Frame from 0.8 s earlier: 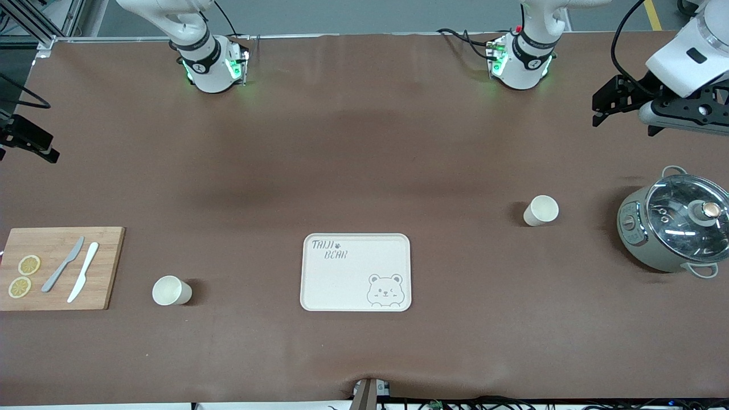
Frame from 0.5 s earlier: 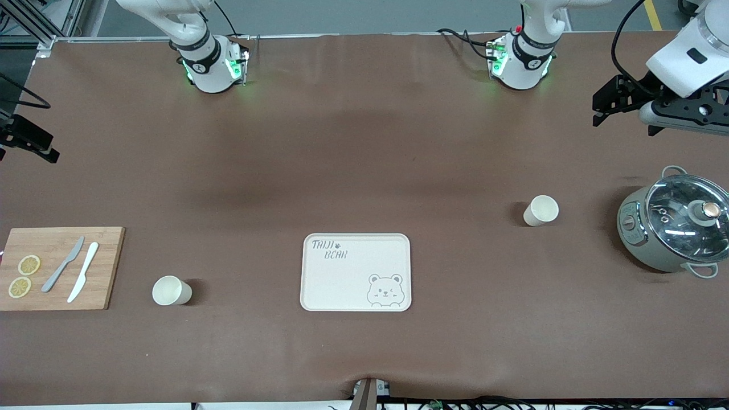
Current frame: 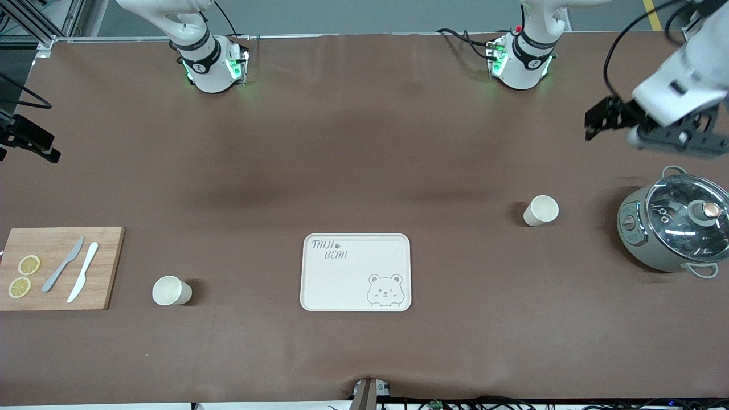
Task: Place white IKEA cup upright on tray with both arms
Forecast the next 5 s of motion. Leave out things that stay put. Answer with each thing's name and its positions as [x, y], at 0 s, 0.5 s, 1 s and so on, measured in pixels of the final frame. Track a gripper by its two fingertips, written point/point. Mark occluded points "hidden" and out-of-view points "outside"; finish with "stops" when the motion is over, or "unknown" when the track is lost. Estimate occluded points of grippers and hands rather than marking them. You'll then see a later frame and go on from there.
white cup: [172, 290] [172, 290] [172, 290] [172, 290] [172, 290] [172, 290] [173, 291] [180, 295] [203, 295] [250, 284] [287, 274]
white cup: [541, 211] [541, 211] [541, 211] [541, 211] [541, 211] [541, 211] [536, 215] [503, 230] [436, 241] [395, 252] [383, 258]
robot's left gripper: [589, 137]/[637, 145] [568, 194]/[603, 203] [552, 212]/[585, 221] [545, 210]/[577, 218] [542, 211]/[573, 219] [540, 213]/[565, 220] [549, 221]/[553, 221] [517, 234]/[519, 234] [439, 244]/[440, 244] [399, 256]/[400, 255] [390, 263]/[391, 263]
robot's right gripper: [8, 157]/[57, 159] [36, 186]/[83, 186] [83, 238]/[124, 238] [125, 268]/[161, 267] [144, 294]/[177, 293] [159, 294]/[191, 293] [175, 293]/[195, 293] [184, 298]/[185, 298] [209, 298]/[211, 298] [259, 286]/[260, 286] [304, 270]/[306, 270]

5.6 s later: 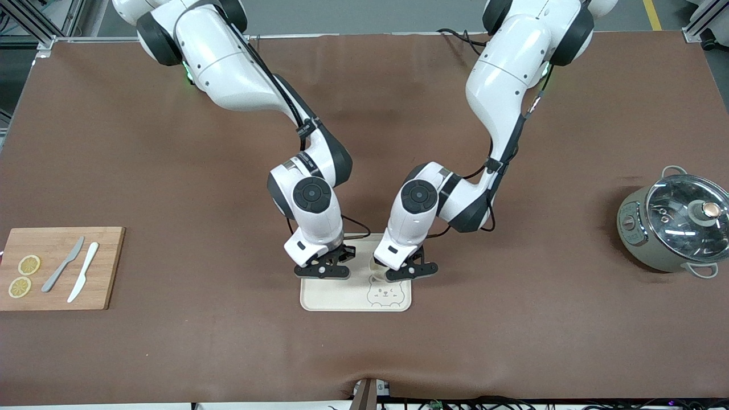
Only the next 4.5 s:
robot's left gripper: [392, 267]/[393, 267] [387, 270]/[400, 267] [394, 273]/[426, 265] [490, 282]/[530, 277] [572, 257]/[618, 261] [612, 173]/[664, 178] [616, 123]/[668, 129] [621, 121]/[673, 128] stops
robot's right gripper: [333, 263]/[334, 263] [331, 268]/[337, 268] [315, 271]/[345, 273] [277, 286]/[311, 291] [199, 293]/[236, 298] [115, 282]/[155, 287] [58, 251]/[99, 255] [40, 212]/[83, 216] [45, 192]/[87, 195] [49, 183]/[91, 185]

